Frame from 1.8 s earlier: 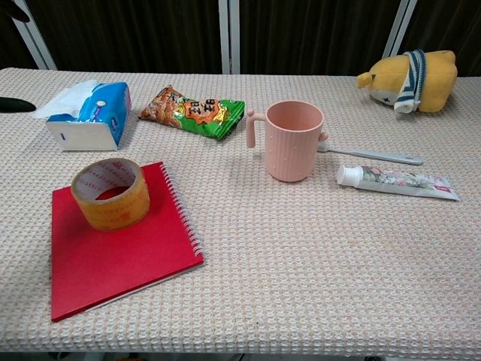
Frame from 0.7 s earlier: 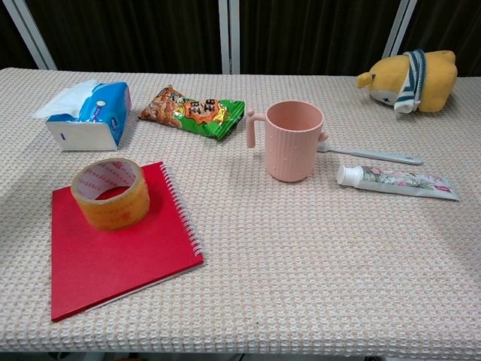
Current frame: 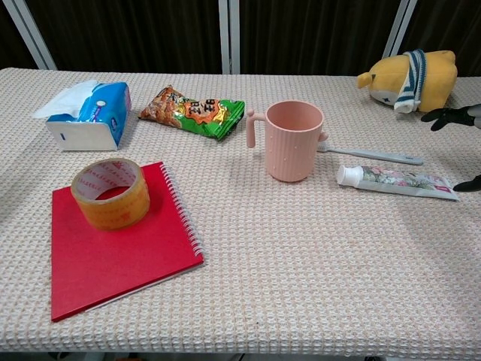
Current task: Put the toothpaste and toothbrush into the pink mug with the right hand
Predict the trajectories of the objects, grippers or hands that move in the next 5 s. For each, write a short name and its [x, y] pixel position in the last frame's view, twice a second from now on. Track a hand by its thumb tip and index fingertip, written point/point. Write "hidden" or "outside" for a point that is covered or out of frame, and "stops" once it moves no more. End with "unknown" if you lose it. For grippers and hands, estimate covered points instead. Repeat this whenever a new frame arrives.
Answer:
floral toothpaste tube: [398, 182] [398, 182] [398, 182] [397, 182] [395, 179] [401, 172] [424, 130] [450, 53] [441, 15] [411, 13] [387, 22]
right robot hand: [454, 189]/[432, 129] [425, 191]/[421, 161] [415, 194]/[414, 167] [406, 196]/[408, 171] [400, 193]/[406, 169] [401, 183]/[415, 163] [428, 144]/[445, 123] outside outside [433, 20]/[435, 1] [411, 24]/[404, 3]

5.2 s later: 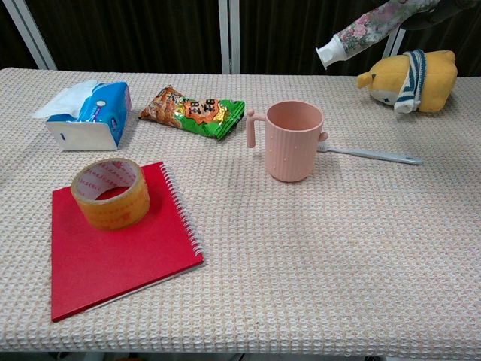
floral toothpaste tube: [377, 24] [346, 47] [332, 67] [323, 74] [313, 86] [306, 96] [305, 104] [302, 106] stops
right robot hand: [401, 26]/[391, 4] [371, 42]/[350, 25] [350, 60]/[324, 49] [336, 64]/[311, 64] [324, 76]/[297, 81] [319, 85]/[291, 93] [317, 94]/[288, 103] [314, 97]/[282, 108] [320, 95]/[278, 109] [320, 94]/[268, 109] [315, 87]/[240, 102]

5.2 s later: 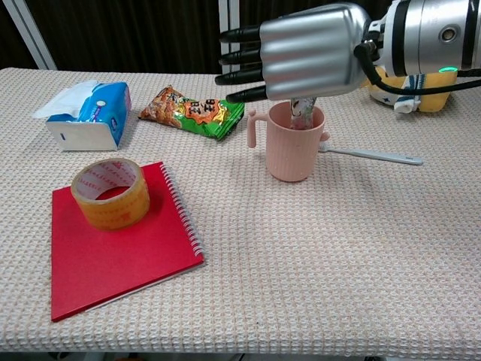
right robot hand: [312, 84]/[227, 99] [335, 26]/[301, 0] [394, 51]/[386, 26] [407, 118]/[410, 90] [392, 155]/[399, 134] [383, 163]/[392, 144] [378, 166]/[389, 148] [376, 167]/[387, 151] [375, 163]/[388, 151] stops

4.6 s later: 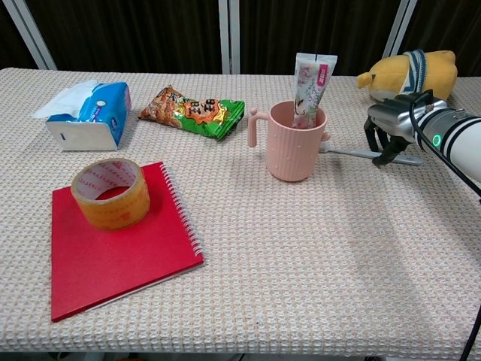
light grey toothbrush: [370, 154] [370, 155] [376, 134] [388, 95] [417, 4] [317, 3] [339, 7] [343, 30] [335, 51] [325, 70] [316, 87]
right robot hand: [373, 162]/[386, 152] [372, 162]/[385, 152] [378, 142]/[394, 131] [390, 104]/[408, 91] [421, 17]/[437, 1] outside [374, 2]/[359, 0] [360, 22]/[341, 21] [348, 45]/[326, 46] [336, 68]/[313, 74] [327, 85]/[302, 93]

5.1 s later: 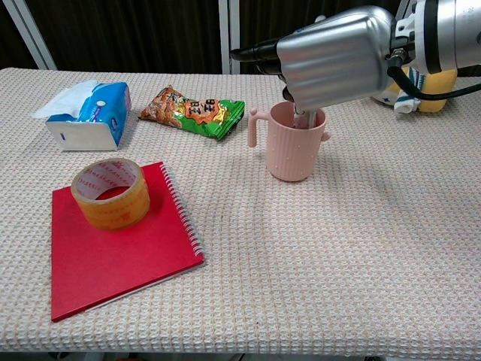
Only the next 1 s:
light grey toothbrush: [314, 90] [284, 113] [282, 114]
right robot hand: [325, 87]/[300, 96] [329, 70]/[257, 76] outside

